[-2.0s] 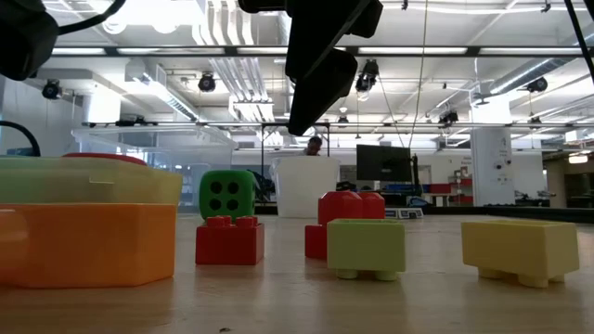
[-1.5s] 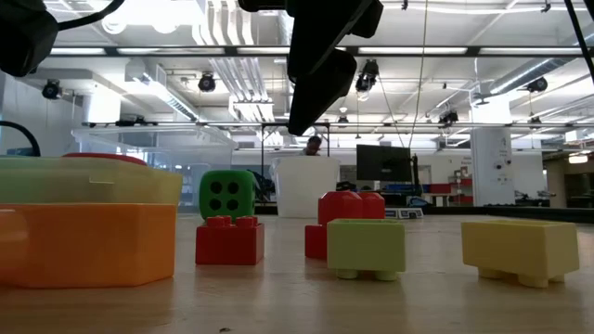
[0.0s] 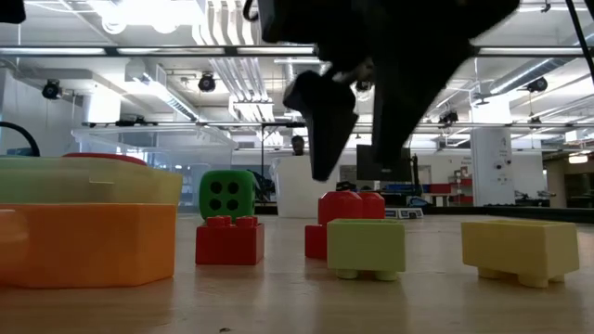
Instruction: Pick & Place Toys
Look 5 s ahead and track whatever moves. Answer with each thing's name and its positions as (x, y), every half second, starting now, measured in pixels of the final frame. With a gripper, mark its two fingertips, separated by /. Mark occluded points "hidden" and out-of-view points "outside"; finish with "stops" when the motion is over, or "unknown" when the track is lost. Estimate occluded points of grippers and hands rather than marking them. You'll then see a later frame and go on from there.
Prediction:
large red stepped toy block: (352, 227) (352, 227) (355, 219) (358, 212) (357, 130) hidden hidden hidden hidden hidden hidden
robot's right gripper: (382, 157)/(324, 176) (396, 221)/(334, 214) (384, 252)/(330, 238) (382, 255)/(360, 249) (379, 156)/(363, 162) outside outside outside outside outside outside

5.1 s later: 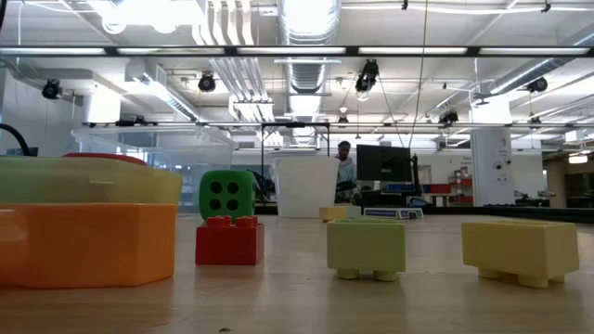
robot's right gripper: outside outside outside outside outside/(338, 2) outside/(353, 34) outside/(373, 59) outside/(374, 57) outside/(369, 53) stops

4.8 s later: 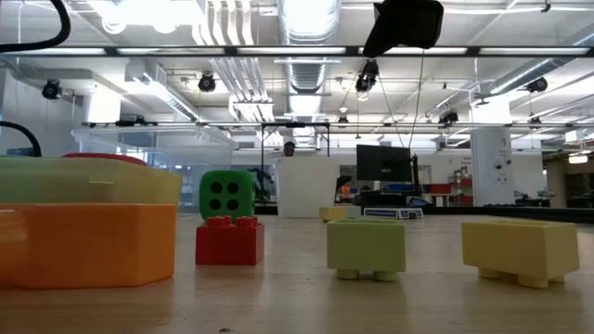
yellow toy brick: (520, 251) (520, 251) (520, 251) (520, 251) (520, 251) (504, 249) (462, 178) (360, 3) hidden hidden hidden
robot's right gripper: outside/(369, 53) outside/(369, 54) outside/(404, 33) (580, 107)/(445, 153) outside/(451, 248) (526, 270)/(471, 259) (498, 205)/(459, 204) outside/(358, 15) outside outside outside

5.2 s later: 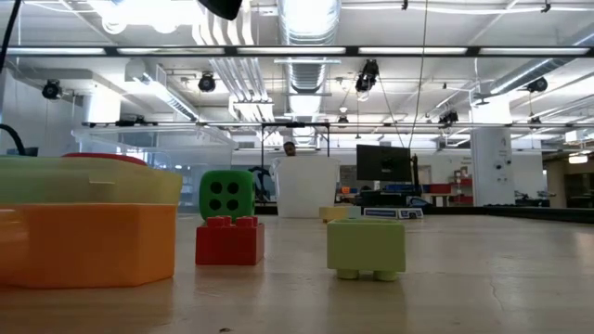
robot's left gripper: outside outside outside (62, 41)/(62, 19) outside outside outside outside outside outside outside
robot's right gripper: outside outside outside outside/(356, 0) outside/(366, 27) outside/(366, 26) outside/(367, 27) outside/(365, 28) outside/(365, 29) outside/(361, 34) outside/(360, 36)

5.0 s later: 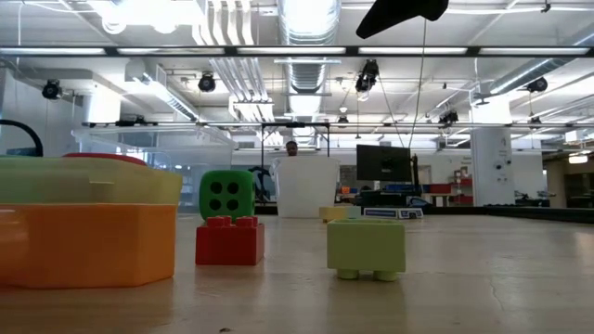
robot's left gripper: outside outside outside outside (26, 18)/outside (58, 15)/outside (55, 16)/outside (44, 15)/outside outside outside outside
robot's right gripper: outside/(360, 36) (352, 9)/(360, 60) (358, 90)/(357, 130) (374, 116)/(354, 153) (378, 244)/(359, 229) (379, 276)/(375, 260) (371, 279)/(374, 267) (372, 263)/(372, 258) outside/(301, 10) outside outside

